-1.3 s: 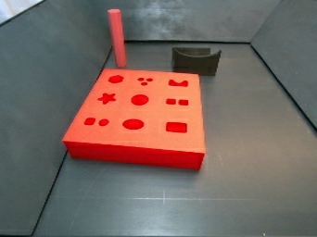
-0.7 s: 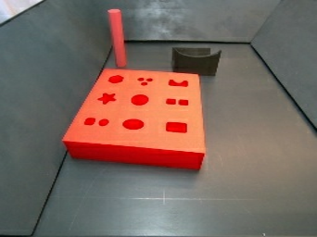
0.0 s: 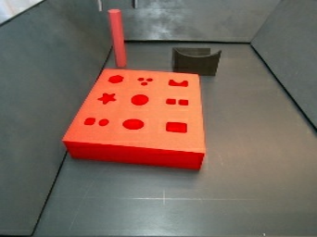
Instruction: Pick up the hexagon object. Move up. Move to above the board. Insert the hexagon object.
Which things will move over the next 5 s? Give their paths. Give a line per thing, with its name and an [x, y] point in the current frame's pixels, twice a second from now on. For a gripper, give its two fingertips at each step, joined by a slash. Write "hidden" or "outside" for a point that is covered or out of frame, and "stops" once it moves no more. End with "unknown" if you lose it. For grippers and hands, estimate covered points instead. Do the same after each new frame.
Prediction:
red hexagonal peg: [118, 38] [118, 38] [118, 38] [118, 36] [118, 33] [116, 24] [117, 16] [117, 8] [120, 4] [131, 9] [148, 13]
gripper: [134, 8]/[104, 11] [132, 20]/[104, 24] [126, 26]/[109, 28] [123, 25]/[110, 27] [123, 23]/[110, 25] [121, 7]/[107, 9] outside outside outside outside outside

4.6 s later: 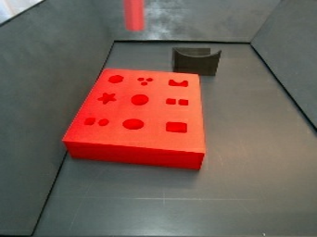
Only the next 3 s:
red hexagonal peg: [134, 10] [152, 14] [138, 17] [122, 21] [114, 31] [111, 39] [107, 43]
gripper: outside outside outside outside [123, 11]/[104, 11] [121, 26]/[102, 26] [116, 29]/[97, 29]

